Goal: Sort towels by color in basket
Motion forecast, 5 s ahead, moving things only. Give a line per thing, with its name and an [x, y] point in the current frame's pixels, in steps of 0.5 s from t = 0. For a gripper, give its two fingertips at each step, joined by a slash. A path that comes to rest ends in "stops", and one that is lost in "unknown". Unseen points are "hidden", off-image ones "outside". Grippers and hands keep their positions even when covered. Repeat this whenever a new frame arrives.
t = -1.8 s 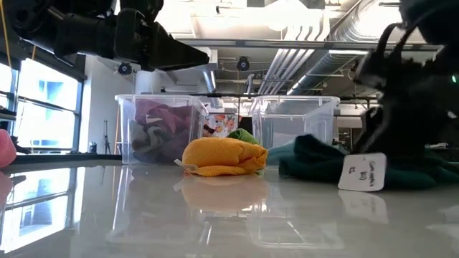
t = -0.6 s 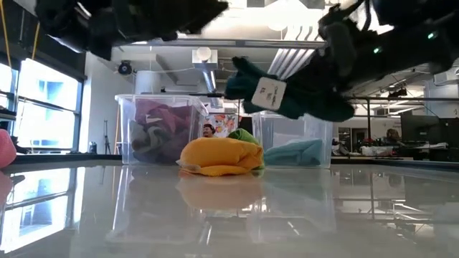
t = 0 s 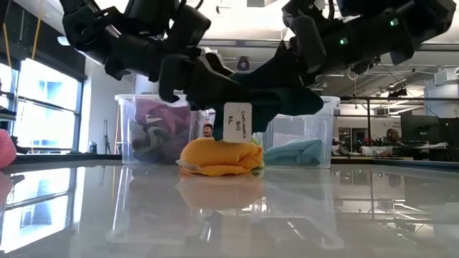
dark green towel: [264, 110] [238, 124] [205, 99] [165, 55] [158, 78] [156, 97] [154, 105] [158, 109] [161, 112] stops
orange towel: [221, 157] [213, 157] [207, 156] stops
robot's left gripper: [251, 89]/[247, 95] [243, 104]/[243, 105] [209, 91]/[209, 92] [155, 42]/[156, 43] [160, 78]/[162, 79] [158, 72]/[166, 73] [158, 70]/[166, 71] [181, 110]/[183, 110] [190, 99]/[194, 99] [182, 69]/[184, 66] [170, 59]/[173, 57]
robot's right gripper: [244, 83]/[244, 83] [243, 85]/[244, 86] [260, 76]/[262, 81] [262, 77]/[264, 82] [262, 79]/[265, 83] [263, 80]/[266, 84] [263, 79]/[266, 84] [262, 78]/[265, 83] [263, 79]/[265, 84] [264, 77]/[266, 82] [262, 74]/[265, 80]

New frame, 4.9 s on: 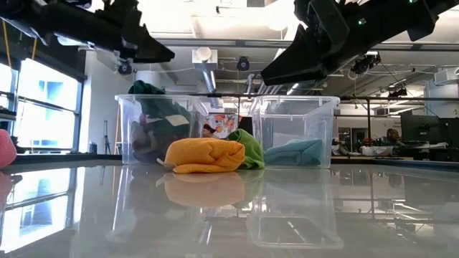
robot's left gripper: [171, 59]/[174, 56] [165, 75]/[169, 74] [180, 109]/[183, 110] [194, 104]/[195, 103] [193, 31]/[191, 28] [163, 14]/[160, 11] [166, 25]/[167, 24] [172, 23]/[172, 22] [171, 25]/[173, 25] [180, 28]/[179, 26] [159, 32]/[156, 29]
robot's right gripper: [263, 76]/[266, 81] [262, 73]/[265, 79] [262, 73]/[264, 78] [263, 76]/[266, 81] [266, 49]/[263, 57] [274, 63]/[273, 72] [278, 82]/[279, 89] [287, 86]/[288, 89] [284, 85]/[286, 87] [286, 81]/[285, 83] [275, 70]/[271, 75]

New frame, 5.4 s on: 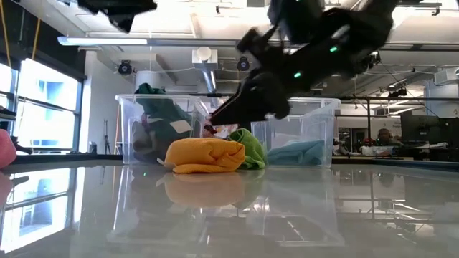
orange towel: [205, 156] [208, 155] [248, 126] [286, 85] [294, 116] [292, 135] stops
robot's left gripper: [158, 9]/[154, 5] [151, 7]/[148, 2] outside outside outside outside outside outside outside [119, 1]/outside [119, 1]/outside
robot's right gripper: [214, 123]/[215, 118] [210, 168]/[213, 165] [241, 115]/[241, 115] [290, 31]/[290, 32] [284, 92]/[284, 92] [288, 81]/[294, 82] [334, 21]/[328, 28] outside outside outside [416, 117]/[412, 117]

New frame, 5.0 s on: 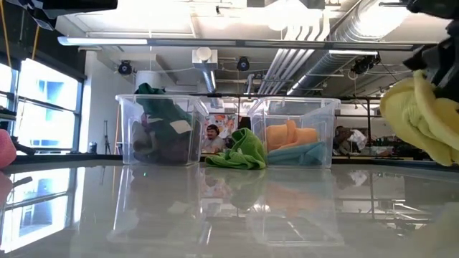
yellow towel: [426, 118] [324, 85] [284, 84] [286, 102] [288, 121] [288, 129] stops
robot's left gripper: [119, 1]/outside [118, 7]/[118, 3] [121, 9]/[120, 5] [142, 18]/[143, 14] [143, 10]/[144, 6] stops
robot's right gripper: [416, 117]/[412, 117] [308, 79]/[307, 79] [291, 45]/[292, 45] [291, 87]/[293, 87] [289, 102]/[295, 102] [288, 88]/[291, 84] [295, 63]/[290, 63] [298, 93]/[289, 92] [280, 143]/[266, 135] [228, 138]/[240, 131] [230, 133]/[240, 125]

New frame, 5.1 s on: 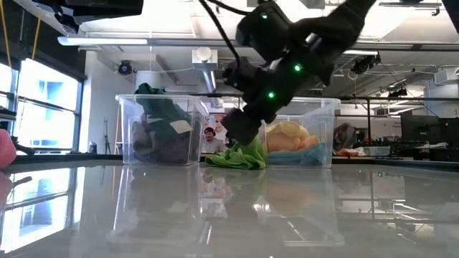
robot's left gripper: [143, 8]/[144, 4] [143, 8]/[144, 4] [143, 8]/[144, 4] [143, 8]/[144, 3] [145, 9]/[145, 5] [144, 8]/[145, 4] [138, 1]/outside [137, 2]/outside [136, 5]/[136, 0] stops
robot's right gripper: [230, 133]/[238, 124] [235, 134]/[238, 128] [233, 132]/[233, 132] [239, 142]/[238, 133] [241, 157]/[241, 152] [234, 145]/[233, 145] [248, 100]/[248, 100] [234, 132]/[240, 126] [237, 142]/[248, 140] [243, 159]/[252, 157] [242, 163]/[242, 163]

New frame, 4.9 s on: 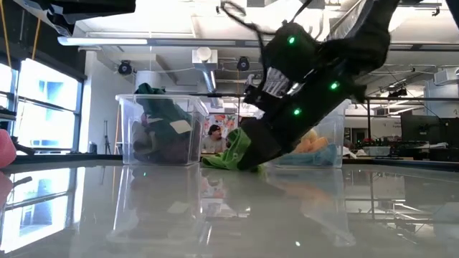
lime green towel: [235, 152] [247, 131] [252, 136] [251, 150] [248, 160] [272, 141] [310, 47] [308, 14] [298, 88] [299, 103] [301, 118]
robot's left gripper: [136, 5]/[136, 0] [136, 5]/[136, 0] [136, 10]/[135, 5] [144, 21]/[145, 18] [146, 24]/[147, 21] stops
robot's right gripper: [242, 166]/[243, 166] [266, 90]/[266, 90] [261, 89]/[262, 89] [246, 152]/[252, 146] [249, 187]/[254, 181] [259, 152]/[260, 151] [283, 24]/[283, 24] outside [283, 72]/[284, 72] [283, 84]/[288, 85] [284, 71]/[288, 75]

